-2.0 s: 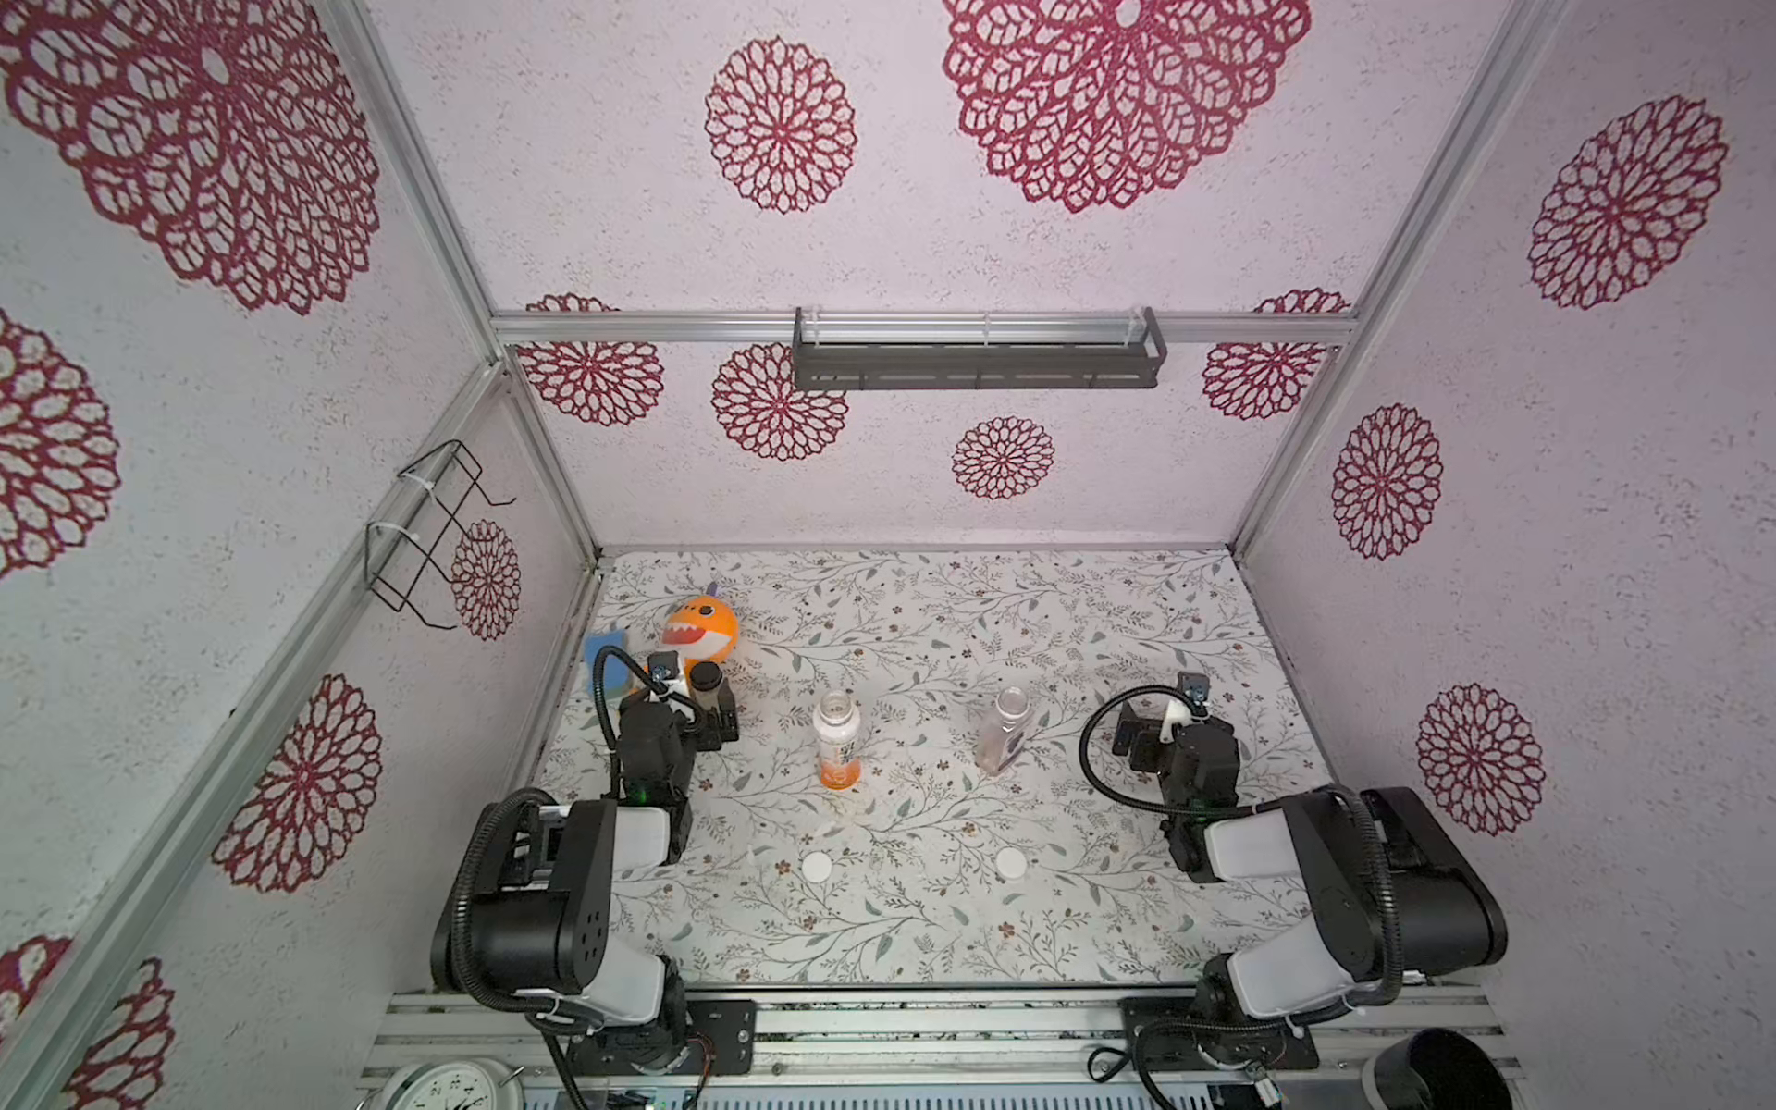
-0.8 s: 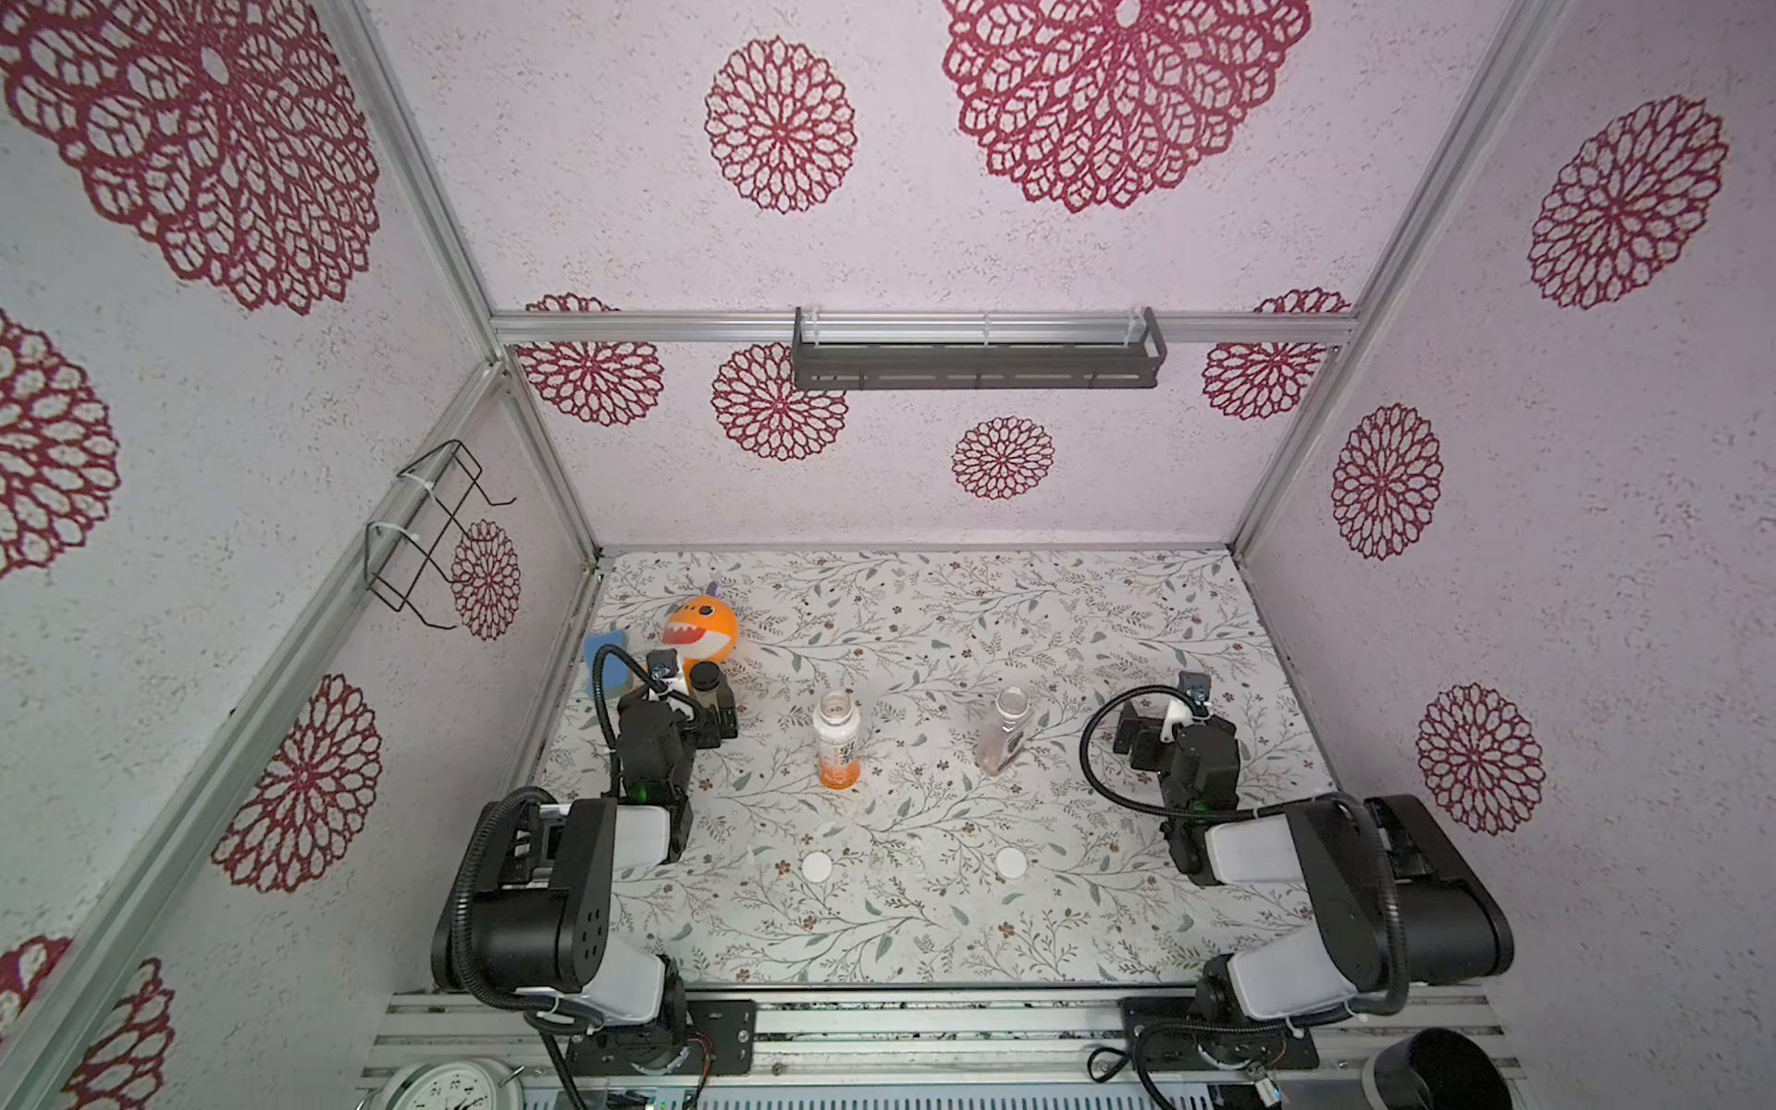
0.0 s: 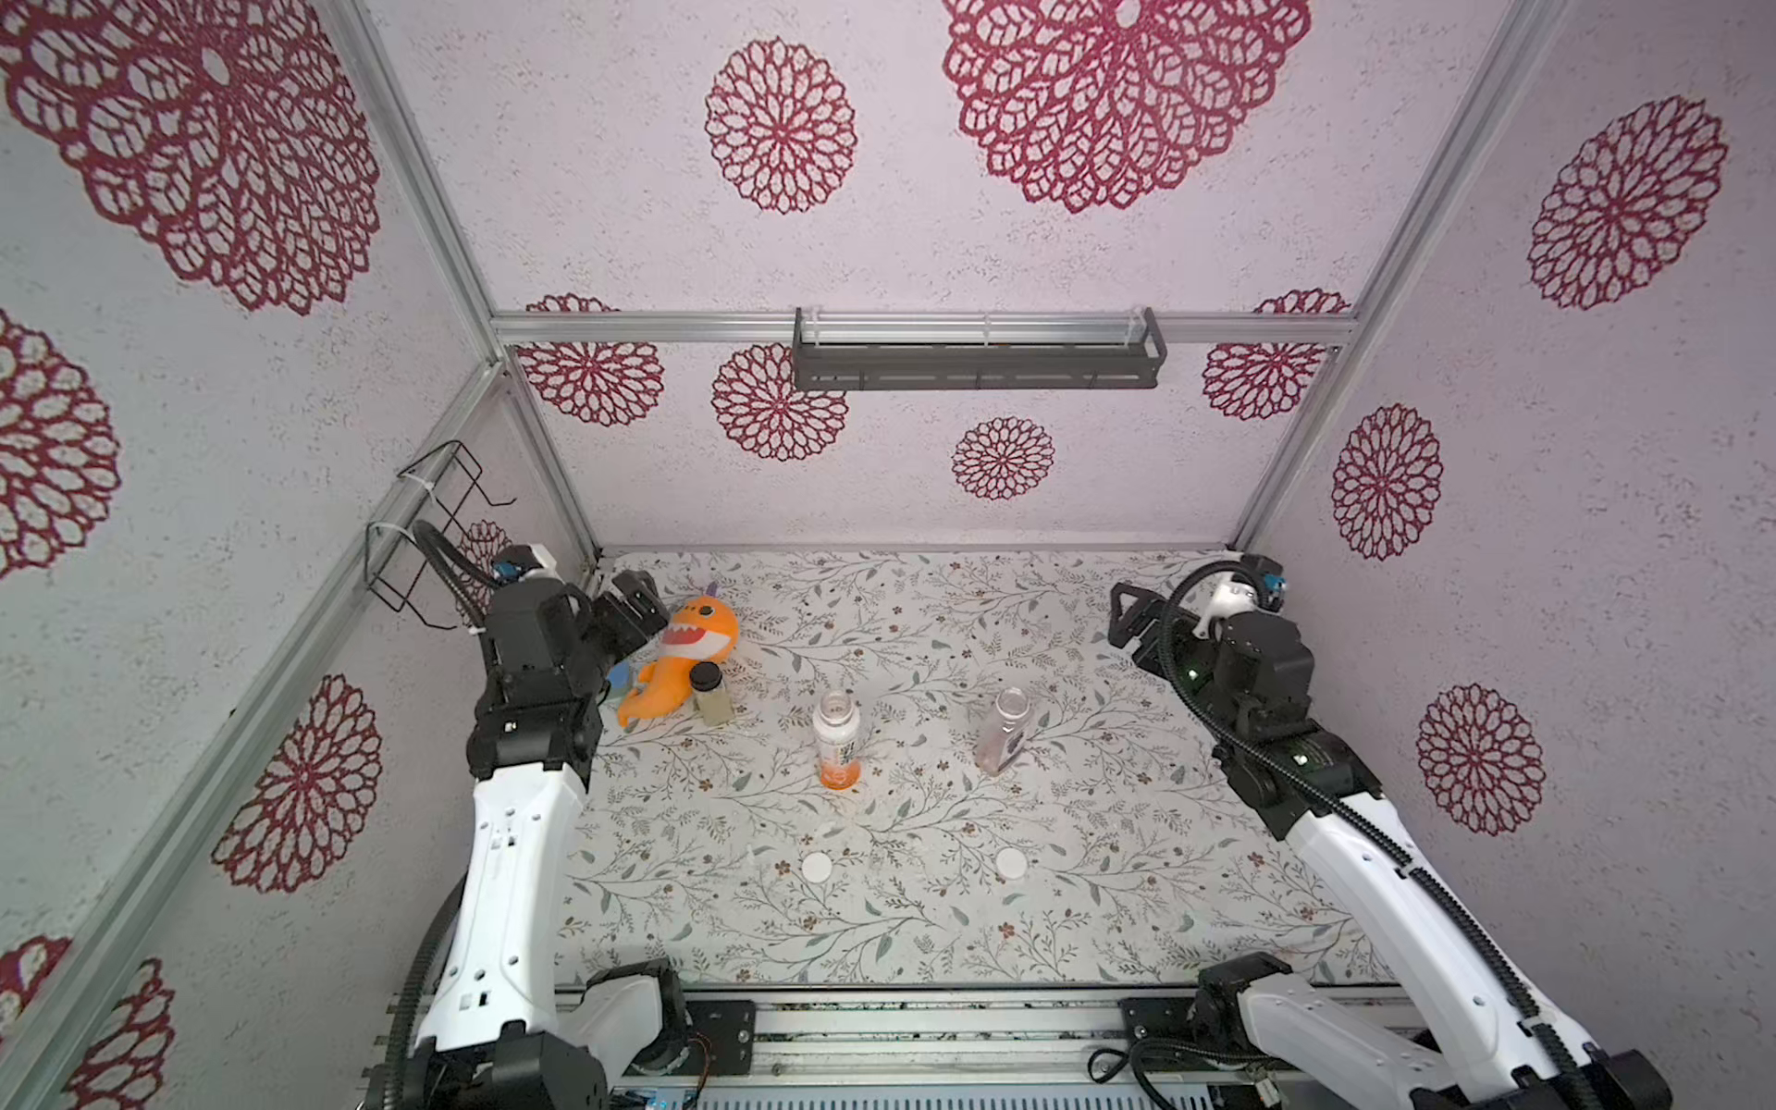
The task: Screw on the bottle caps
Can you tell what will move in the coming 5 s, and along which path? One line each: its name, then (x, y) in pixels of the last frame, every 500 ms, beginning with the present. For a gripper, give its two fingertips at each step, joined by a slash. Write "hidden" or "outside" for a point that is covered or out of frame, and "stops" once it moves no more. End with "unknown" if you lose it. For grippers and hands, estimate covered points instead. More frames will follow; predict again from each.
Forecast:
white bottle with orange base: (835, 738) (835, 738) (835, 738) (835, 738) (835, 738) (835, 738) (835, 738) (850, 733) (885, 719) (882, 780) (869, 791)
robot's left gripper: (589, 621)/(650, 579) (626, 677)/(701, 651) (600, 720)/(684, 696) (609, 718)/(693, 698) (622, 715)/(705, 699) (631, 715)/(713, 700) (637, 713)/(718, 700) (649, 708)/(729, 699) (759, 712)/(825, 763) (854, 760)/(893, 843) (848, 762)/(883, 832)
robot's right gripper: (1113, 589)/(1172, 618) (969, 688)/(1039, 676) (870, 726)/(929, 694) (819, 725)/(863, 697) (818, 725)/(854, 702) (822, 716)/(855, 696) (822, 716)/(850, 699) (829, 717)/(855, 701) (902, 700)/(931, 683) (908, 761)/(930, 741) (895, 773)/(916, 751)

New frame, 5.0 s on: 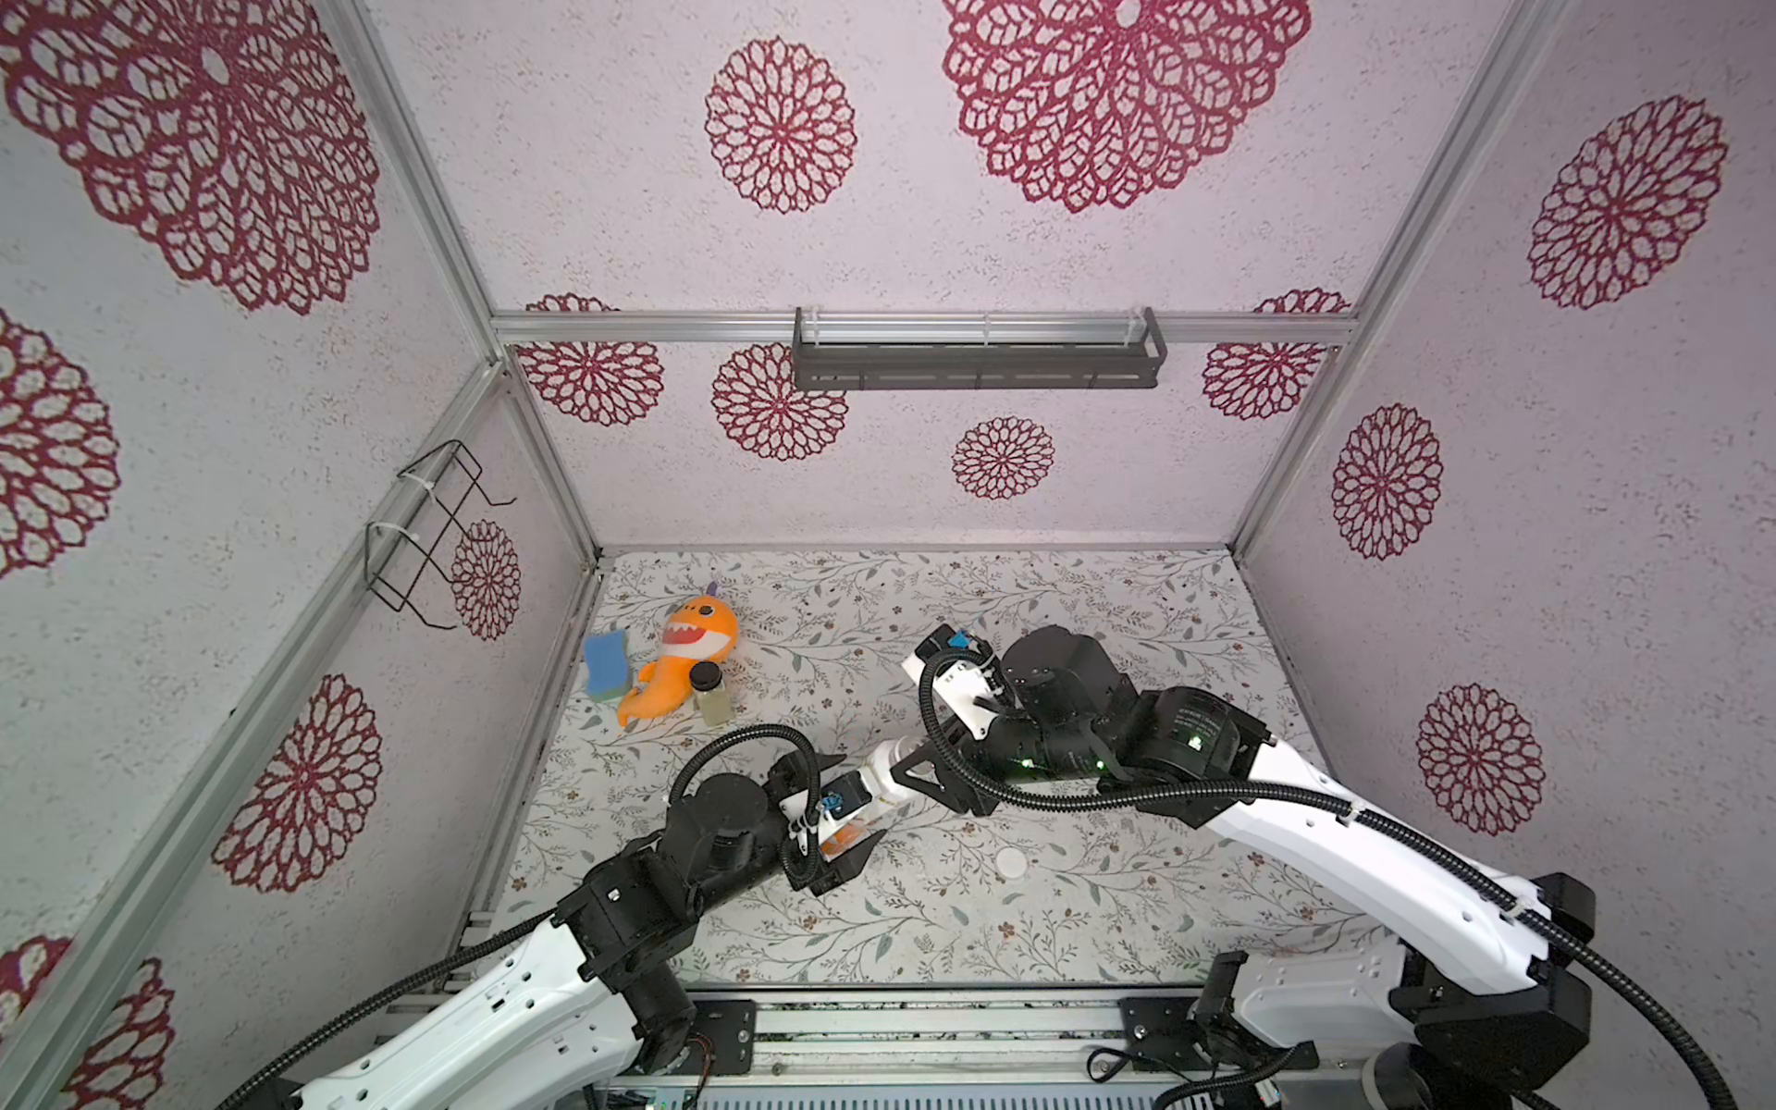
white bottle with orange base: (869, 791) (863, 791) (860, 788) (860, 785) (846, 777) (729, 728) (664, 719) stops
robot's left gripper: (848, 762)/(883, 832) (851, 767)/(879, 823) (853, 775)/(876, 821) (854, 779)/(875, 820) (833, 766)/(858, 804) (723, 710)/(770, 735) (649, 709)/(708, 719) stops
robot's right gripper: (895, 773)/(916, 751) (891, 773)/(912, 751) (887, 775)/(908, 753) (880, 779)/(906, 750) (886, 775)/(932, 723) (916, 770)/(971, 728) (865, 847)/(911, 808) (818, 879)/(854, 840) (810, 880)/(837, 851) stops

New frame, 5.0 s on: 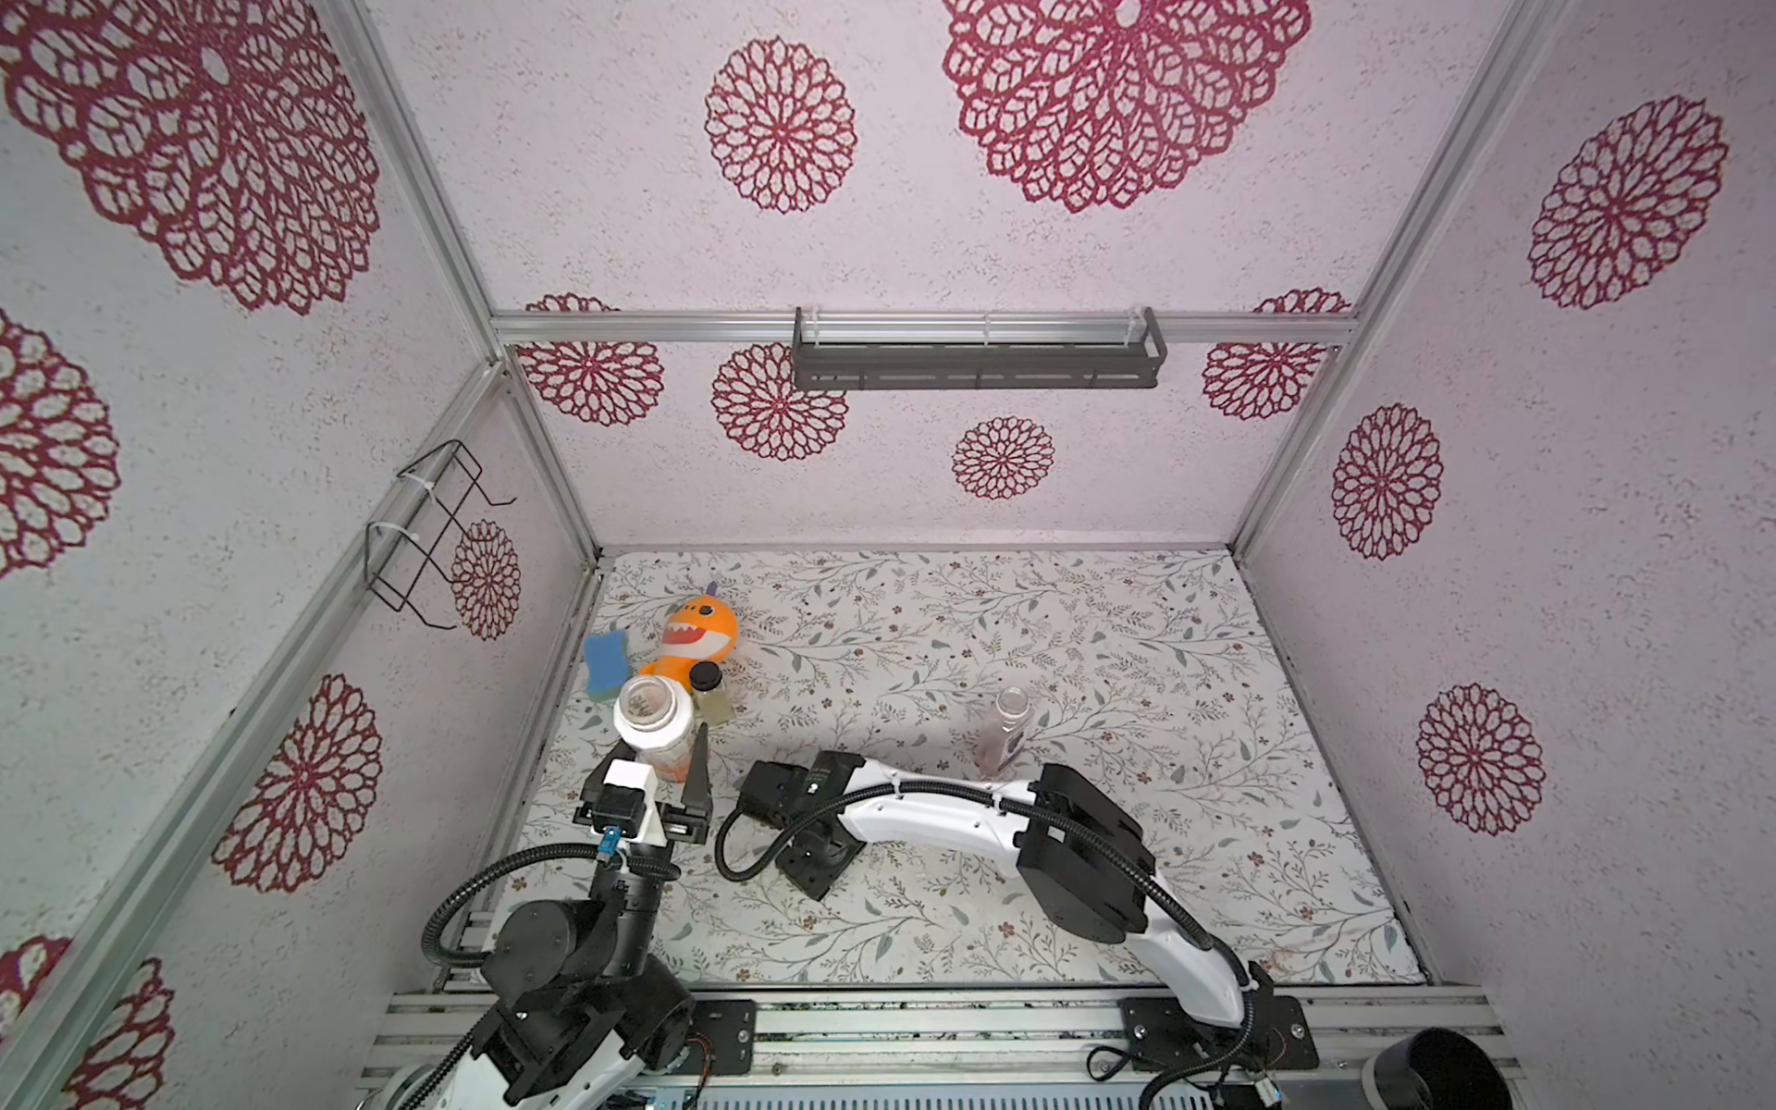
white bottle with orange base: (658, 727) (658, 727) (658, 727) (684, 730) (715, 734) (750, 740) (806, 755) stops
robot's left gripper: (650, 713)/(708, 724) (650, 713)/(708, 724) (650, 713)/(709, 726) (651, 713)/(709, 725) (660, 713)/(718, 728) (744, 717)/(792, 748) (834, 756)/(865, 800) (802, 735)/(843, 776) stops
robot's right gripper: (808, 883)/(832, 856) (803, 877)/(826, 851) (805, 878)/(828, 851) (806, 879)/(826, 854) (834, 869)/(855, 844) (883, 809)/(910, 781) (932, 801)/(964, 764) (978, 873)/(1019, 842) (995, 895)/(1023, 881) stops

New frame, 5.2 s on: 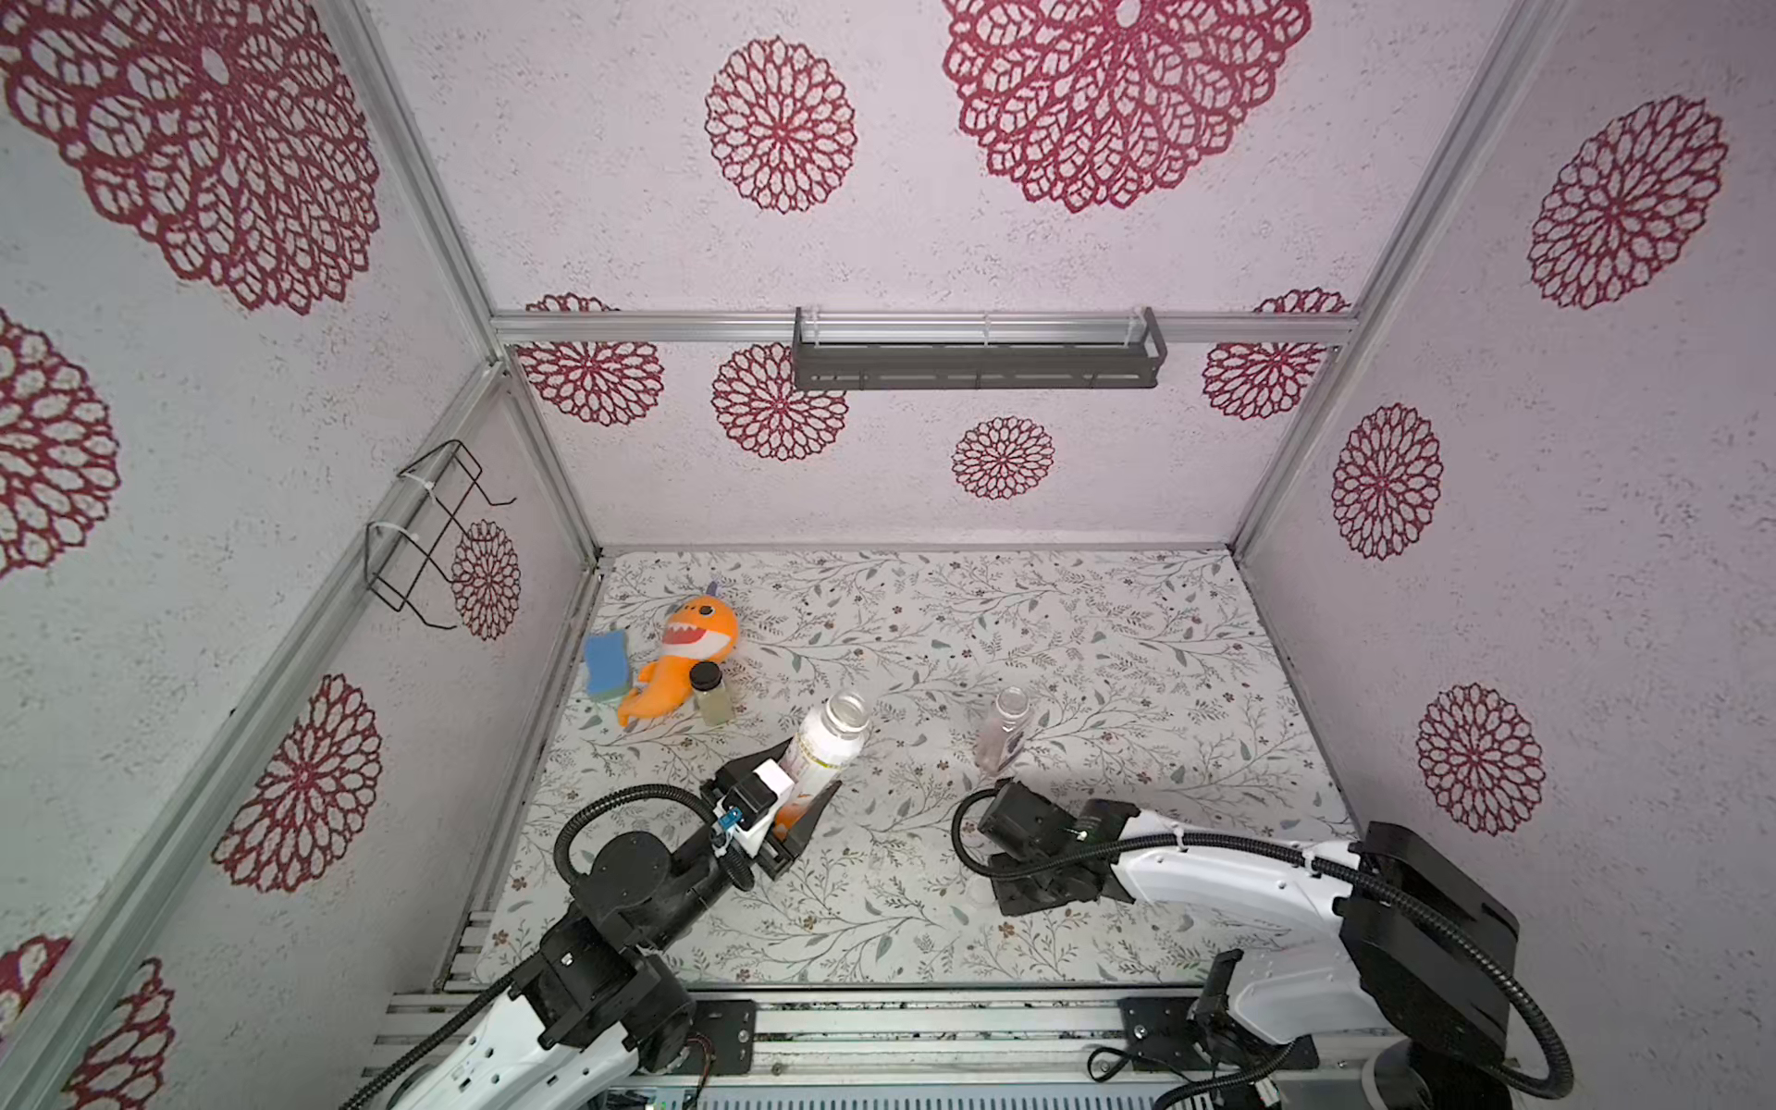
white bottle with orange base: (816, 760) (816, 760) (816, 760) (811, 759) (786, 753) (768, 746) stops
robot's left gripper: (801, 741)/(840, 782) (801, 741)/(840, 782) (801, 741)/(840, 782) (799, 741)/(838, 783) (768, 735)/(813, 772) (752, 730)/(799, 765) stops
robot's right gripper: (1004, 891)/(1019, 888) (1003, 892)/(1017, 890) (992, 893)/(1002, 892) (992, 886)/(993, 885) (999, 841)/(1001, 840) (1006, 828)/(1008, 828) (1002, 831)/(1003, 831) (993, 846)/(993, 845) (978, 857)/(980, 856) (969, 881)/(974, 875) (959, 900)/(973, 889)

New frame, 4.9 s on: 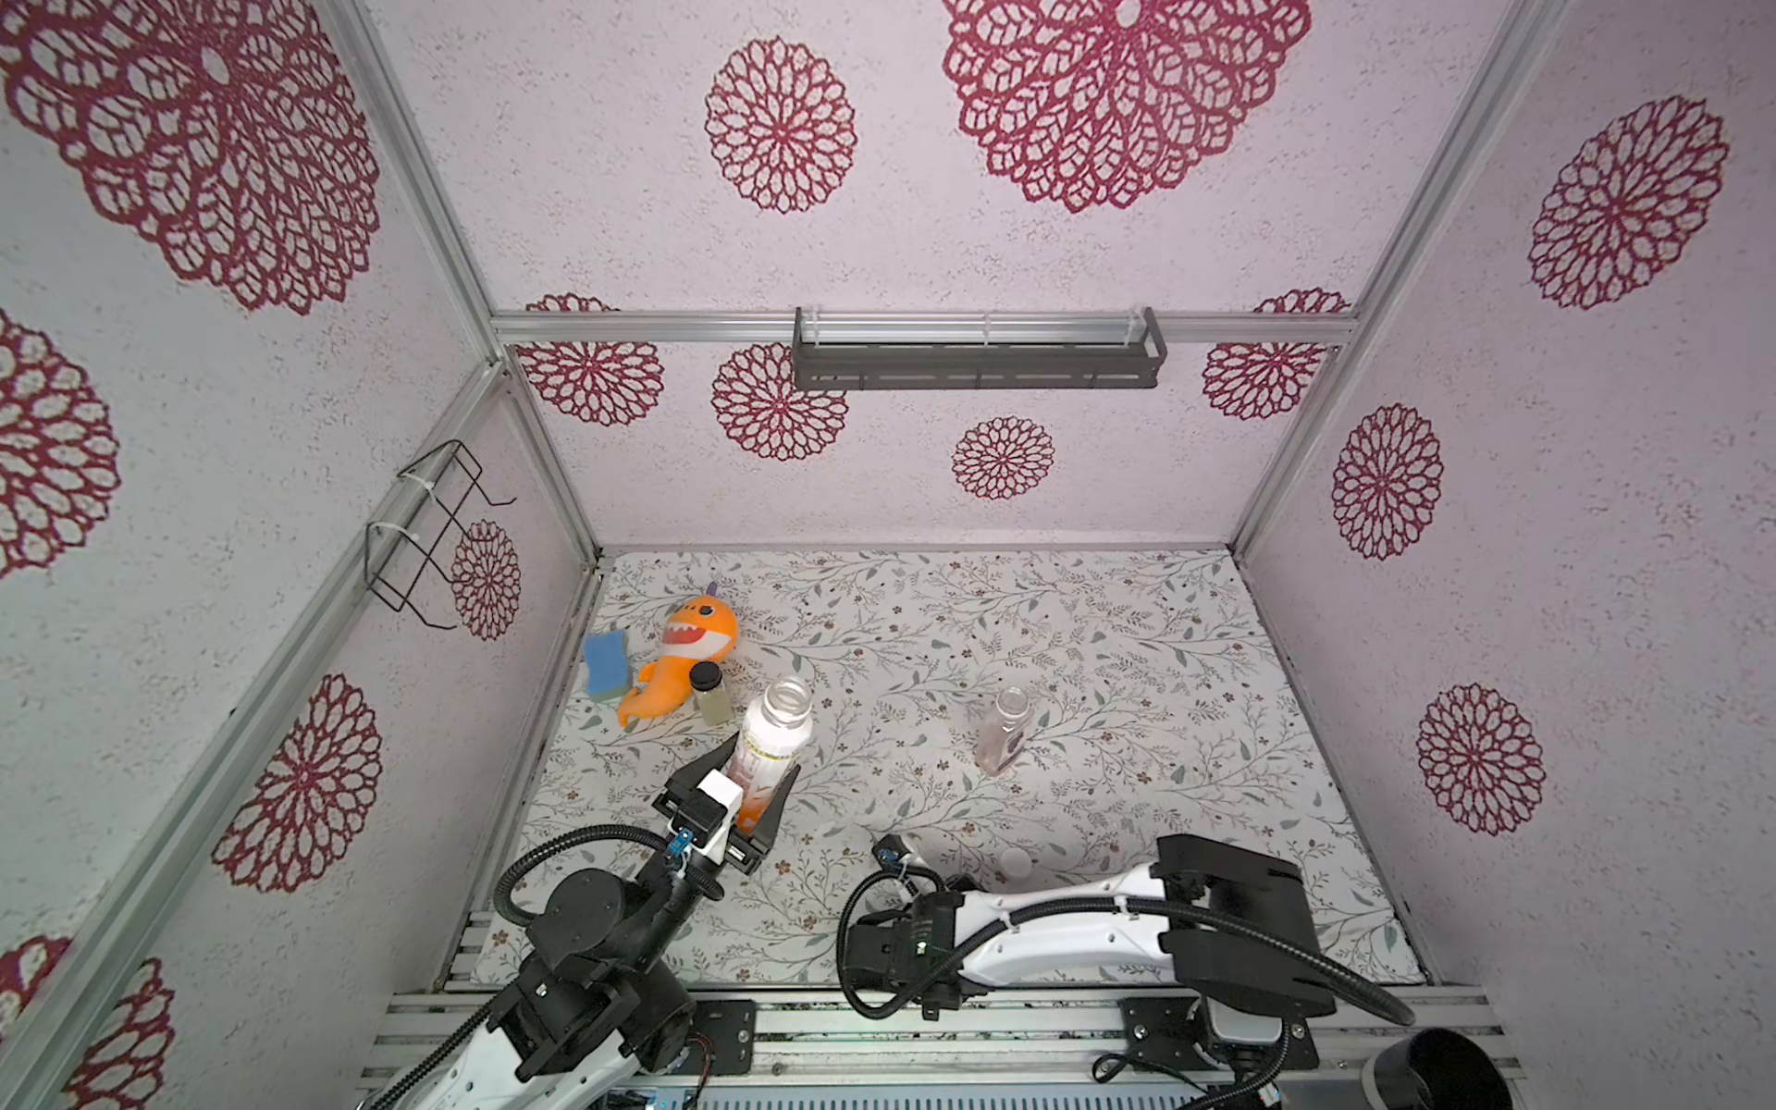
robot's right gripper: (953, 897)/(966, 886) (997, 900)/(1017, 893) (980, 895)/(1002, 892) (987, 892)/(1008, 890) (979, 891)/(999, 890) (988, 892)/(998, 892) (986, 888)/(998, 889) (980, 893)/(999, 894) (975, 889)/(995, 890) stops

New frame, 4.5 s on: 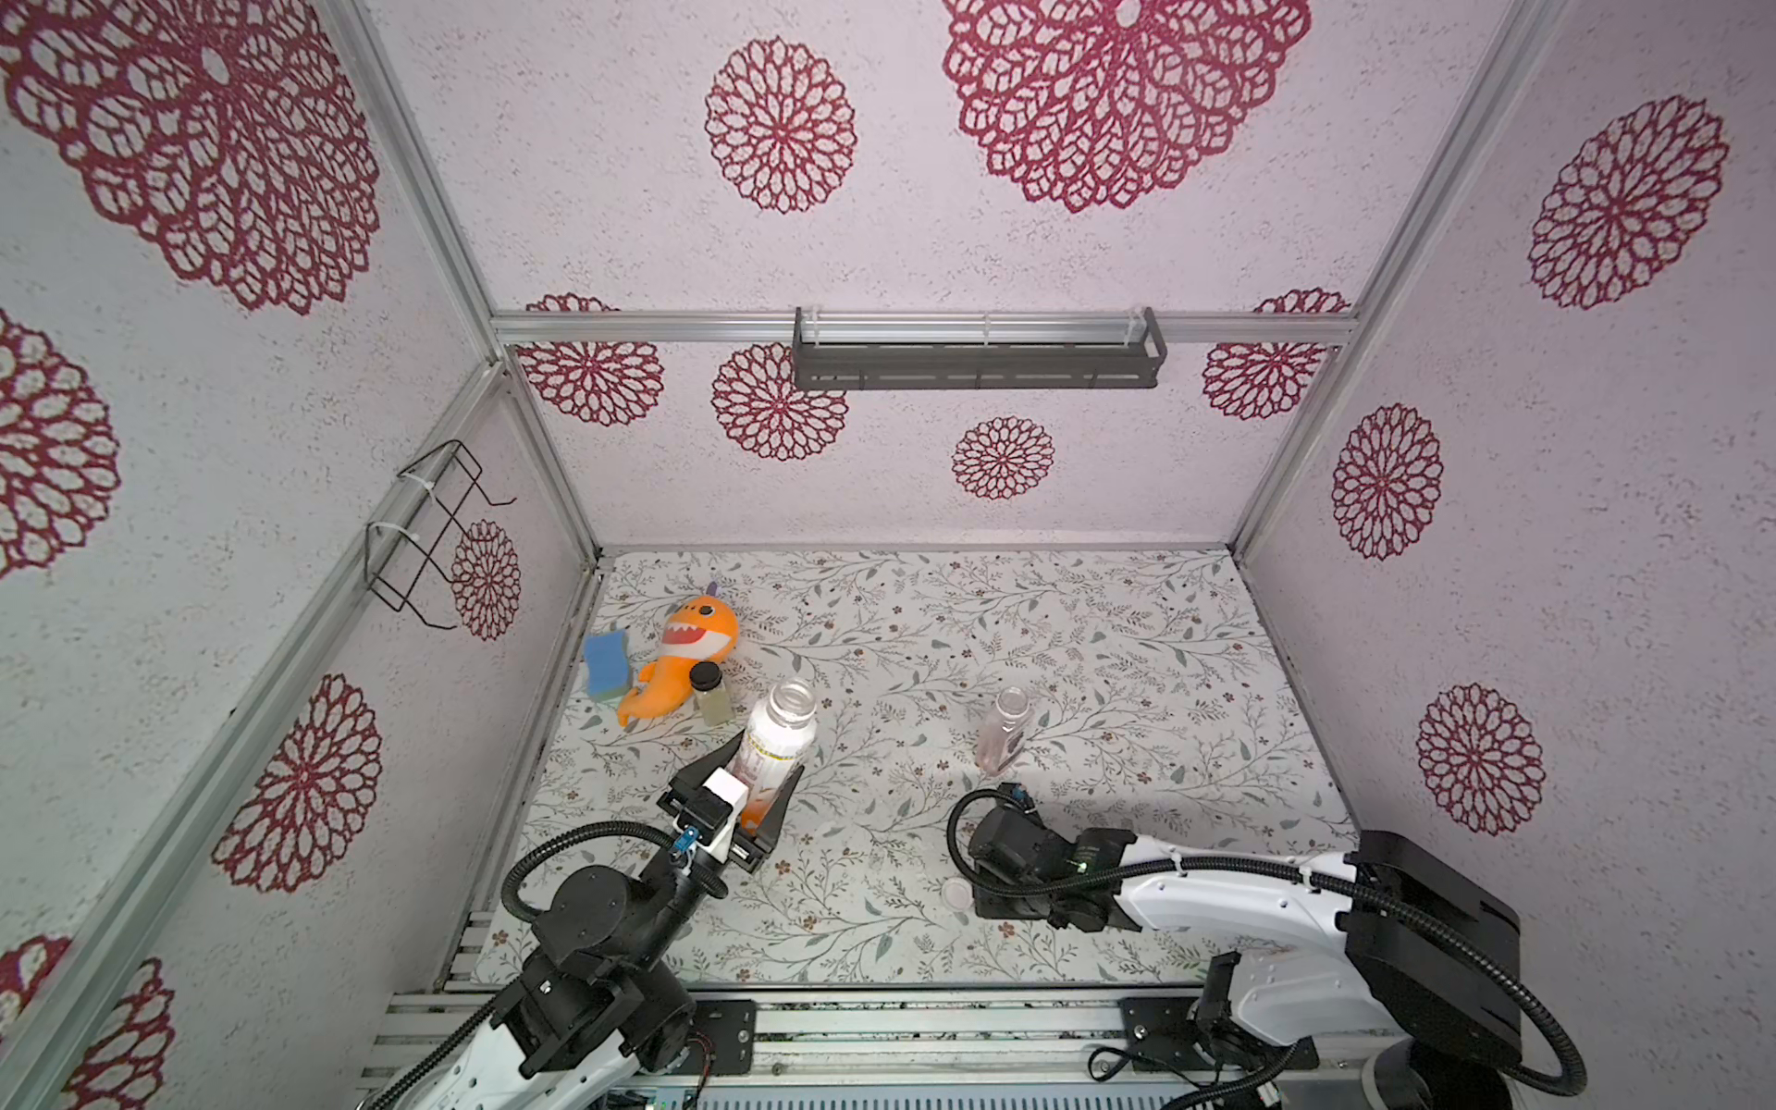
white bottle with orange base: (771, 752) (771, 752) (771, 752) (771, 752) (771, 752) (771, 752) (783, 749) (816, 738) (838, 785) (857, 824) (854, 832)
robot's left gripper: (754, 731)/(804, 767) (754, 731)/(804, 767) (755, 731)/(804, 767) (755, 731)/(804, 767) (755, 731)/(804, 767) (755, 731)/(804, 767) (765, 732)/(813, 769) (806, 720)/(849, 757) (825, 772)/(865, 798) (840, 799)/(882, 828) (830, 809)/(873, 833)
robot's right gripper: (975, 890)/(993, 890) (969, 886)/(984, 887) (973, 893)/(986, 893) (968, 891)/(981, 891) (970, 895)/(977, 895) (969, 885)/(970, 885) (968, 880)/(969, 881) (970, 879)/(971, 879) (973, 868)/(992, 872) (924, 777)/(960, 773) (951, 835)/(986, 830)

